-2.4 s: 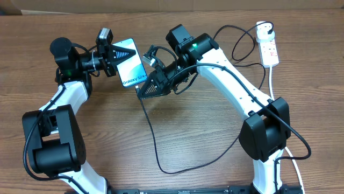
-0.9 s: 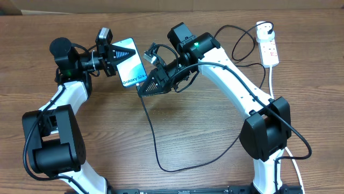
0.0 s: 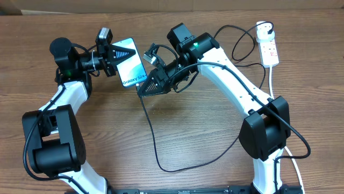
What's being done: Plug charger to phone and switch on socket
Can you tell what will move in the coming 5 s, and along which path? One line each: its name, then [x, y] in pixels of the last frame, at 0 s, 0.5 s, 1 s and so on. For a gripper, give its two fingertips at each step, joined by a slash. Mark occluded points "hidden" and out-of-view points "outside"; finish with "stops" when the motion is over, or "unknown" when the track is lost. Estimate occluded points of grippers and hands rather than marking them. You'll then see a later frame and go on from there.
black charger cable plug: [139, 88] [138, 89] [138, 89] [138, 88] [138, 87] [139, 85] [139, 84] [139, 85] [141, 85] [143, 84] [144, 84]
robot's right gripper: [141, 95]/[141, 95] [140, 96]/[140, 96] [140, 95]/[140, 95] [141, 93]/[141, 93] [140, 92]/[140, 92] [143, 88]/[143, 88] [142, 86]/[142, 86] [143, 88]/[143, 88] [145, 87]/[145, 87] [148, 84]/[148, 84] [148, 84]/[148, 84]

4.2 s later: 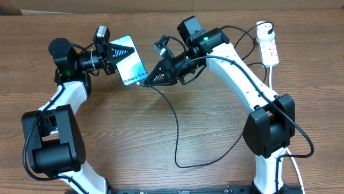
Galaxy S24+ smartphone: [128, 60] [128, 58] [127, 56] stops
black charger cable plug: [142, 84] [144, 84] [145, 84] [160, 80] [169, 79] [168, 79] [168, 81] [169, 82] [169, 82] [169, 82] [164, 81]
robot's left gripper: [135, 51]/[135, 51] [135, 52]/[135, 52] [133, 47]/[133, 47] stops
robot's right gripper: [148, 84]/[148, 84] [148, 84]/[148, 84] [149, 84]/[149, 84] [163, 83]/[163, 83] [176, 82]/[176, 82] [171, 83]/[176, 83] [166, 86]/[175, 86] [165, 87]/[171, 88] [168, 85]/[168, 85] [169, 89]/[169, 89] [166, 80]/[166, 80]

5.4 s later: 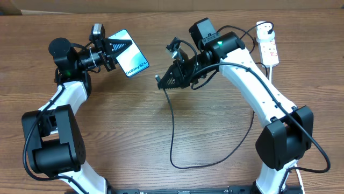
black charger cable plug: [159, 80] [153, 78] [147, 76] [143, 74] [143, 75] [141, 77] [142, 77] [141, 76] [142, 78] stops
robot's right gripper: [160, 88]/[160, 88] [150, 91]/[150, 91] [146, 86]/[146, 86] [145, 82]/[145, 82] [144, 83]/[144, 83] [144, 85]/[144, 85] [144, 85]/[144, 85] [143, 85]/[143, 85] stops

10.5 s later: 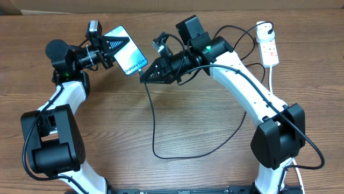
Galaxy S24+ smartphone: [125, 51] [125, 51] [125, 52] [124, 53] [122, 55] [121, 57] stops
black charger cable plug: [141, 74] [143, 72] [142, 74] [143, 76] [144, 77] [143, 80] [137, 87] [135, 87] [134, 85] stops
robot's left gripper: [130, 41]/[130, 41] [129, 41]/[129, 41] [130, 42]/[130, 42] [132, 47]/[132, 47] [133, 49]/[133, 49] [127, 47]/[127, 47] stops
robot's right gripper: [143, 80]/[143, 80] [145, 78]/[145, 78] [144, 80]/[144, 80] [145, 81]/[145, 81] [145, 83]/[145, 83] [146, 87]/[146, 87] [139, 95]/[139, 95] [137, 94]/[137, 94] [136, 92]/[136, 92] stops

